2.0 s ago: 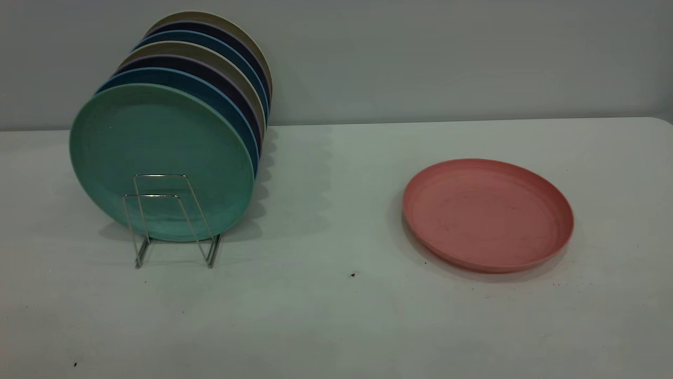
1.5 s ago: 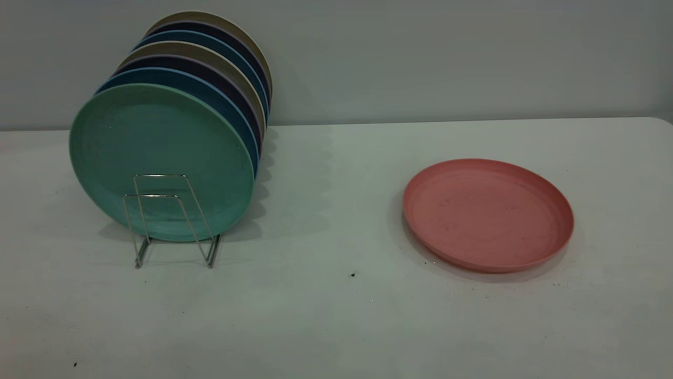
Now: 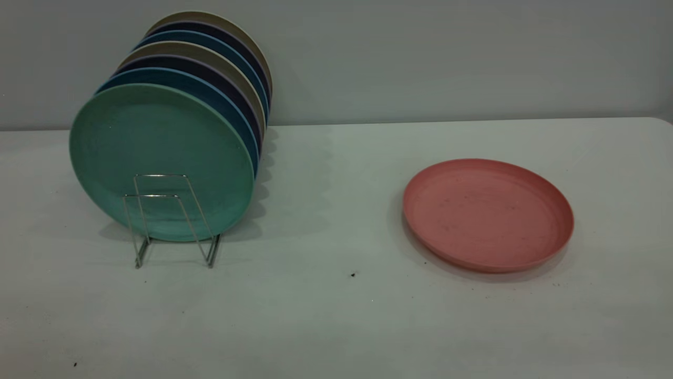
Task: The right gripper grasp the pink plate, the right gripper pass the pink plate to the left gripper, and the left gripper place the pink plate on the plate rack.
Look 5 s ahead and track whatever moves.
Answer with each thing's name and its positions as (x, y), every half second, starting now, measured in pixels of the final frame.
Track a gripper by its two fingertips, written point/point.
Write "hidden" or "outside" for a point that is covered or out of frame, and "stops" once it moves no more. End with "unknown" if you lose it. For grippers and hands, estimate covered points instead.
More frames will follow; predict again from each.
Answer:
pink plate: (488, 215) (488, 215) (488, 215) (488, 215) (488, 215) (488, 215) (483, 215) (474, 211) (453, 203) (388, 207) (323, 212)
robot's left gripper: outside outside (31, 182)/(63, 170) (66, 172)/(96, 160) (67, 172)/(97, 161) (68, 172)/(97, 160) (68, 170)/(97, 158) (67, 167)/(97, 156) (119, 179)/(146, 162) (192, 195)/(212, 176) (196, 197)/(216, 177)
robot's right gripper: outside outside (598, 117)/(616, 123) (624, 150)/(641, 159) (586, 204)/(600, 213) (570, 205)/(584, 214) (555, 220)/(568, 230) (538, 226)/(539, 227) (541, 214)/(542, 215) (478, 206)/(479, 206) (405, 199)/(406, 199)

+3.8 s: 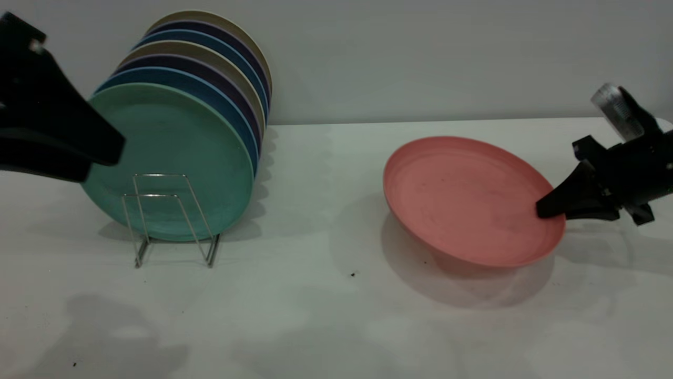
pink plate: (474, 201) (409, 206) (344, 210) (284, 214) (250, 213) (227, 220) (185, 226) (122, 164) (113, 149) (109, 87) (111, 97)
robot's left gripper: (92, 167)/(120, 151) (181, 190)/(202, 171) (196, 198)/(216, 178) (196, 197)/(216, 178) (204, 187)/(210, 182) (196, 196)/(202, 192) (164, 197)/(170, 195) (98, 115)/(106, 115) (147, 105)/(143, 113) (142, 40)/(139, 50) (144, 49)/(141, 59)
robot's right gripper: (539, 215)/(540, 215) (503, 214)/(503, 215) (430, 199)/(431, 199) (363, 196)/(364, 197) (336, 188)/(339, 190) (374, 157)/(392, 177) (532, 219)/(554, 236) (645, 203)/outside (654, 200)/outside stops

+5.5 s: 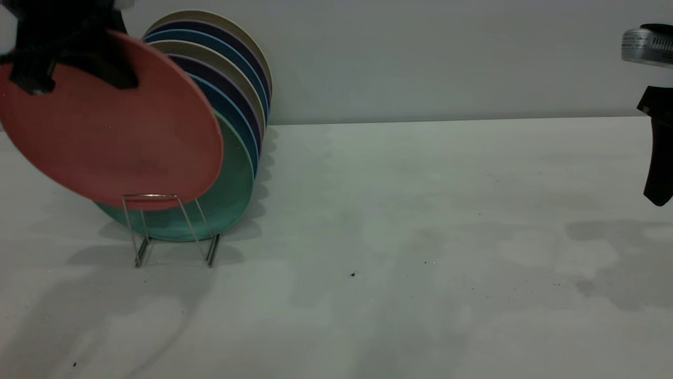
pink plate: (108, 118) (121, 151) (133, 170) (141, 175) (150, 180) stops
robot's left gripper: (142, 70)/(139, 80) (154, 104)/(151, 113) (167, 124)/(164, 135) (172, 112)/(165, 146) (151, 69)/(140, 107) (85, 1)/(105, 29) outside outside outside outside outside
robot's right gripper: (651, 198)/outside (650, 197)/outside (649, 197)/outside (649, 197)/outside (649, 197)/outside (636, 198)/outside (666, 138)/outside outside outside outside outside

